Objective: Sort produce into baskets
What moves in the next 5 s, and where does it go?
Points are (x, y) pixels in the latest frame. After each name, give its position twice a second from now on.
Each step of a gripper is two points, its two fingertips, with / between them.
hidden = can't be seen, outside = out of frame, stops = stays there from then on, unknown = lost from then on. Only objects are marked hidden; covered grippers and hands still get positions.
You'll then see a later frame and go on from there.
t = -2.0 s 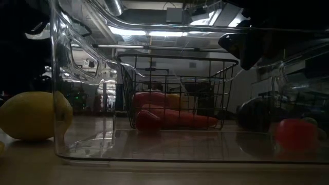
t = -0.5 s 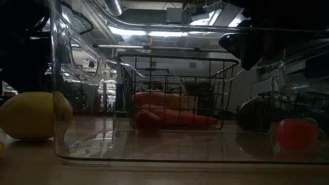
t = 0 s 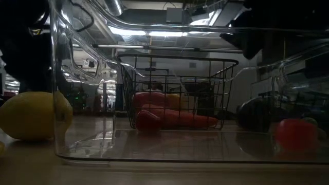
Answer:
small round green sprout: hidden hidden (75, 98) (83, 115) (97, 121) (95, 120) (94, 120) (97, 120) (100, 120) (105, 88) (109, 57)
robot's left gripper: (53, 102)/(53, 102) (79, 55)/(78, 55) outside (98, 8)/(96, 3) (87, 73)/(77, 62) (95, 105)/(84, 102) (103, 125)/(95, 127) (106, 126)/(98, 129) (105, 125)/(100, 126) (104, 83)/(98, 79) (113, 16)/(104, 0)
robot's right gripper: (272, 38)/(251, 52) (261, 22)/(245, 34) (265, 25)/(248, 36) (264, 25)/(248, 36) (264, 25)/(248, 36) (263, 25)/(247, 35) (263, 24)/(247, 35) (263, 24)/(247, 35) (270, 30)/(253, 40) (278, 35)/(262, 44) (276, 34)/(260, 44)

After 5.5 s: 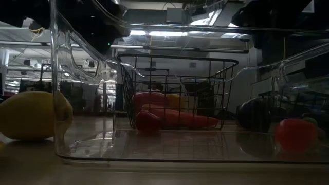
small round green sprout: (113, 26) (111, 93) (111, 121) stops
green toy broccoli: (312, 128) (312, 128) (312, 128) (312, 128) hidden hidden hidden hidden (284, 34) (262, 2) hidden
robot's left gripper: (128, 29)/(118, 11) (132, 41)/(116, 11) (132, 43)/(115, 11) (132, 43)/(115, 12) (132, 43)/(115, 11) (132, 43)/(115, 12) (132, 43)/(115, 12) (132, 43)/(115, 12) (132, 43)/(115, 12) (132, 43)/(115, 12) (133, 39)/(114, 12)
robot's right gripper: (276, 34)/(260, 44) (286, 47)/(270, 54) (312, 81)/(293, 85) (323, 112)/(302, 110) (320, 129)/(299, 124) (313, 133)/(293, 129) (312, 133)/(296, 130) (319, 111)/(307, 110) (291, 26)/(280, 32) outside outside

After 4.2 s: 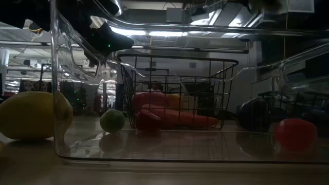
green toy broccoli: (265, 4) (261, 1) hidden (269, 131) (265, 131) (266, 131) (267, 131) (267, 131) (267, 131) (268, 131) (270, 131)
yellow corn cob: (1, 147) (1, 147) (1, 147) (1, 147) (1, 147) (1, 147) (1, 147) (1, 148) (9, 155) (9, 96) hidden
yellow lemon: (34, 116) (34, 116) (34, 116) (34, 116) (34, 116) (39, 116) (62, 116) stops
red tomato: (296, 135) (296, 135) (302, 136) (310, 137) stops
robot's left gripper: (132, 43)/(115, 11) (132, 42)/(115, 12) (134, 29)/(112, 0) outside outside (13, 73)/outside (26, 137)/outside (10, 155)/outside outside outside outside
robot's right gripper: outside/(254, 2) outside outside outside outside outside outside outside outside/(240, 3) outside/(242, 5) outside/(244, 8)

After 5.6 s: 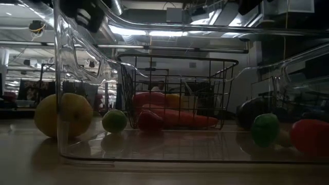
robot's left gripper: outside (132, 21)/(127, 15) (136, 26)/(126, 12) stops
robot's right gripper: outside/(244, 8) outside/(247, 11) (272, 18)/(251, 29) (267, 54)/(256, 57) (293, 80)/(284, 79) (271, 104)/(268, 105) (239, 96)/(239, 98) (236, 101)/(240, 104) (234, 101)/(239, 104) (235, 100)/(240, 102) (236, 103)/(241, 105)

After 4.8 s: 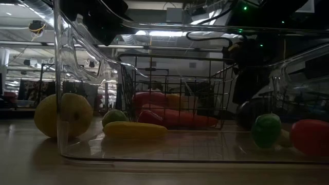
small dark red fruit: hidden hidden hidden hidden hidden (263, 95) (245, 44) (249, 31) (260, 52) (262, 75) (259, 124)
black wire basket: (177, 92) (170, 92) stops
robot's right gripper: (235, 100)/(240, 102) (237, 112)/(242, 112) (241, 122)/(245, 121) (243, 122)/(245, 122) (262, 120)/(263, 119) (265, 92)/(265, 92) (244, 37)/(245, 45) (253, 21)/(247, 32) (265, 52)/(256, 61) (268, 58)/(256, 68) (271, 54)/(252, 71)

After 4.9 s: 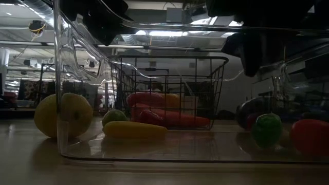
robot's left gripper: (137, 27)/(125, 10) (141, 37)/(130, 6) (140, 22)/outside (38, 38)/(19, 9) outside outside outside outside outside outside (76, 3)/outside
robot's right gripper: (271, 54)/(252, 71) (271, 54)/(252, 71) (271, 54)/(253, 71) (272, 55)/(253, 71) (272, 55)/(253, 71) (277, 58)/(258, 73) (282, 59)/(262, 74) (284, 59)/(264, 74) (285, 31)/(265, 49) (274, 29)/(261, 39) (277, 35)/(264, 43)

